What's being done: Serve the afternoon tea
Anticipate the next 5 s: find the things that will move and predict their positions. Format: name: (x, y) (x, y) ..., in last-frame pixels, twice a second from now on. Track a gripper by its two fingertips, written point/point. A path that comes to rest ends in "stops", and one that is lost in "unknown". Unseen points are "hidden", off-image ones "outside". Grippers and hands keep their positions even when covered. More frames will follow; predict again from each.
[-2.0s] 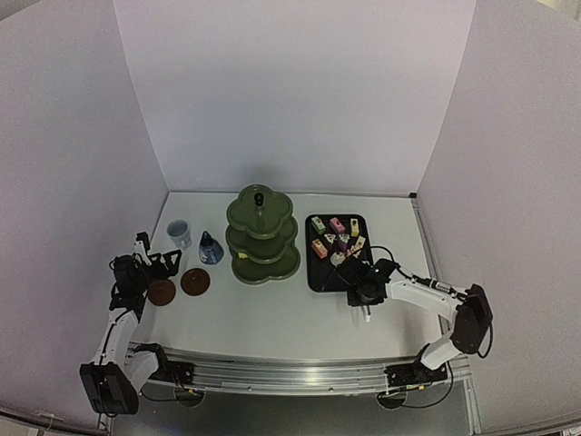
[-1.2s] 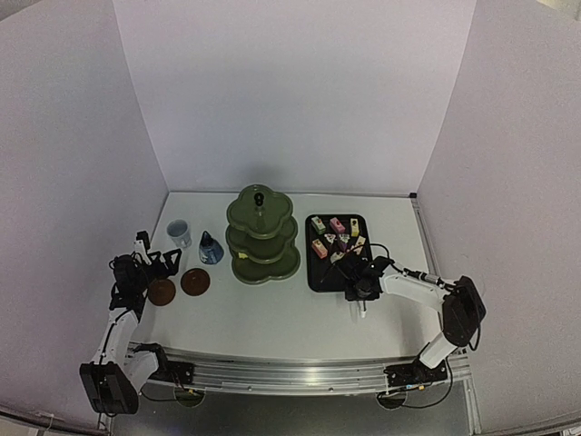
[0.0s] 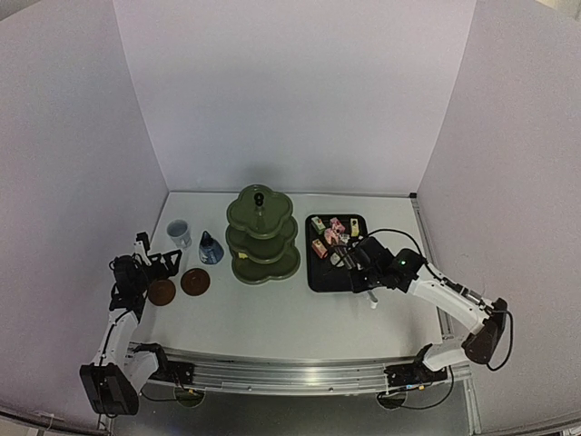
serving tongs: (351, 267) (317, 293) (290, 293) (278, 288) (277, 285) (277, 285) (278, 285) (287, 287) (304, 289) (322, 290) (349, 279)
round pink cake: (331, 236) (291, 268) (262, 271) (251, 267) (251, 265) (252, 266) stops
right gripper: (346, 268)/(355, 263) (313, 296)/(319, 288) (286, 295)/(291, 287) (275, 290)/(280, 283) (273, 286)/(279, 279) (273, 287)/(279, 279) (273, 288)/(280, 279) (282, 289)/(290, 280) (298, 290)/(308, 282) (315, 291)/(326, 284) (342, 279)/(355, 274)

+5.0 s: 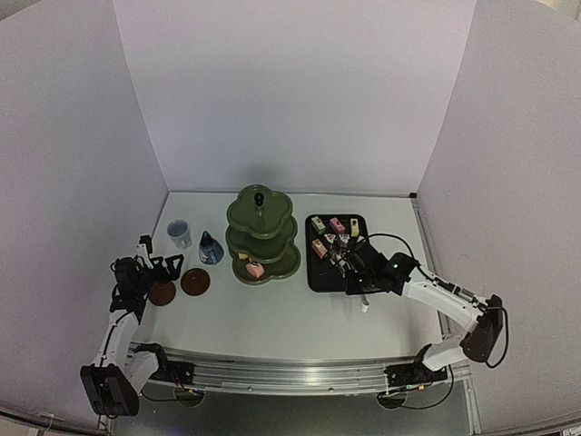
serving tongs: (349, 279) (356, 285) (351, 283) (348, 280) (346, 280) (337, 280) (329, 280) (316, 281) (307, 281) stops
round white cake: (338, 259) (338, 259) (338, 258) (336, 255) (333, 254) (318, 256) (304, 259) (289, 262) (281, 263) stops
right gripper: (341, 279)/(354, 273) (349, 283)/(361, 279) (344, 281)/(357, 277) (341, 278)/(353, 273) (340, 277)/(349, 273) (332, 280)/(340, 274) (324, 282)/(331, 276) (313, 284)/(318, 276) (303, 283)/(308, 275) stops

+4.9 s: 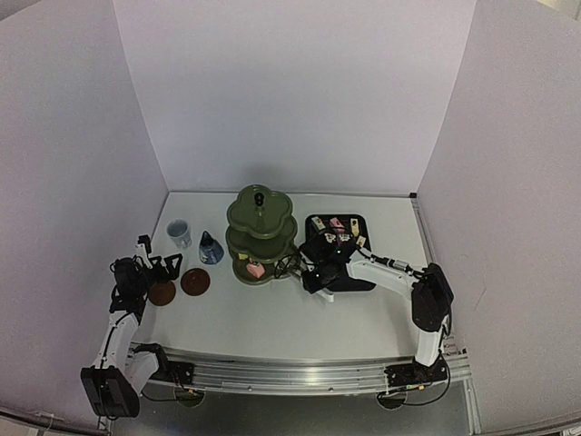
serving tongs: (304, 280) (309, 282) (331, 286) (358, 276) (365, 268) (361, 266) (360, 265) (359, 263) (360, 259) (362, 253) (365, 247)
yellow cake slice: (359, 245) (359, 245) (359, 245) hidden hidden hidden hidden hidden hidden hidden (353, 221)
right gripper: (300, 283)/(307, 273) (304, 285)/(311, 275) (325, 289)/(335, 280) (351, 275)/(363, 270) (357, 265)/(370, 264) (355, 262)/(367, 262) (354, 261)/(365, 261) (354, 259)/(364, 259) (355, 255)/(364, 255) (357, 251)/(366, 249) (360, 247)/(369, 243)

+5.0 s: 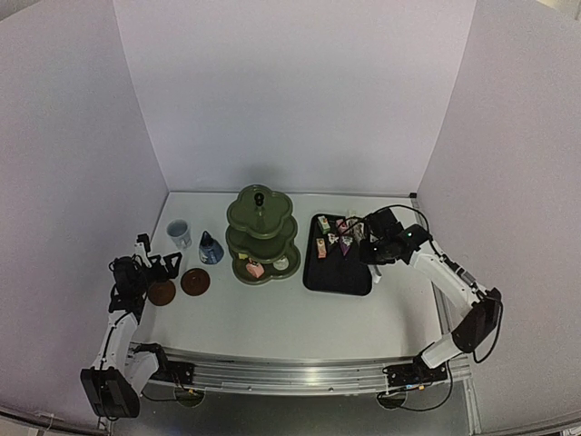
serving tongs: (365, 247) (338, 236) (327, 236) (320, 230) (313, 226) (308, 227) (306, 228) (308, 229) (312, 230) (322, 234) (346, 249)
yellow cake slice: (353, 221) (317, 215) (301, 217) (289, 216) hidden hidden hidden hidden hidden hidden hidden
left gripper: (161, 255)/(181, 253) (160, 253)/(181, 251) (185, 246)/(204, 252) (200, 238)/(214, 255) (208, 237)/(219, 254) stops
right gripper: (360, 247)/(369, 243) (334, 239)/(341, 233) (325, 239)/(331, 232) (320, 234)/(324, 226) (312, 231)/(316, 223) (308, 231)/(311, 223) (305, 232)/(309, 223) (306, 234)/(311, 223) (309, 235)/(315, 224) (318, 239)/(326, 228) (339, 252)/(350, 243)

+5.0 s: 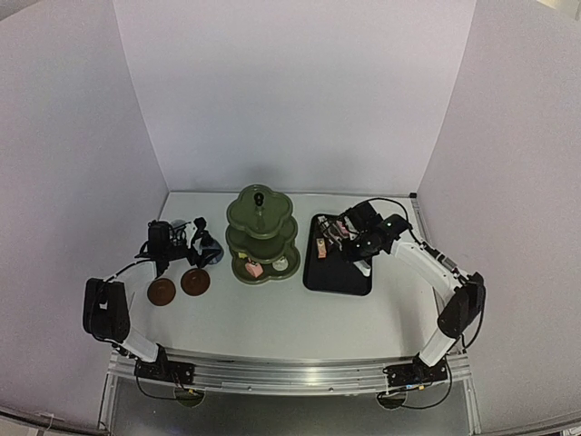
serving tongs: (346, 248) (340, 263) (338, 267) (337, 263) (336, 262) (335, 263) (337, 262) (335, 239) (320, 238) (312, 243) (313, 243)
orange cake slice: (321, 248) (321, 248) (321, 248) (321, 248) (321, 248) (322, 249) (323, 247) (316, 218) (296, 220) (287, 225) (286, 224)
right gripper: (340, 251)/(350, 243) (333, 264)/(344, 256) (331, 267)/(342, 259) (330, 264)/(341, 257) (329, 263)/(340, 255) (329, 263)/(338, 257) (331, 262)/(339, 257) (331, 243)/(339, 237) (318, 242)/(324, 234) (310, 246)/(316, 239) (308, 247)/(317, 237)

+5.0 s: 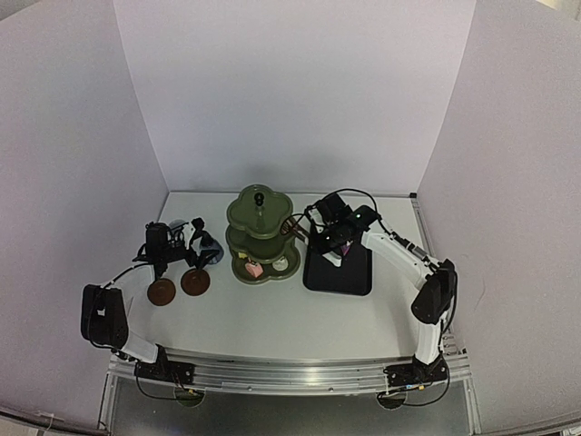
serving tongs: (312, 243) (317, 243) (330, 242) (358, 247) (367, 251) (365, 252) (367, 248) (359, 251) (335, 266) (305, 277) (277, 265)
yellow cake slice: hidden hidden hidden (360, 232) (360, 232) (360, 232) (363, 228) (346, 225) (307, 238) (266, 253) (240, 244)
right gripper: (308, 247)/(317, 237) (312, 248)/(321, 238) (325, 246)/(334, 237) (352, 248)/(363, 242) (361, 250)/(372, 246) (359, 249)/(369, 247) (362, 246)/(371, 244) (354, 252)/(363, 248) (331, 269)/(339, 262) (302, 281)/(308, 272) (276, 269)/(281, 260)

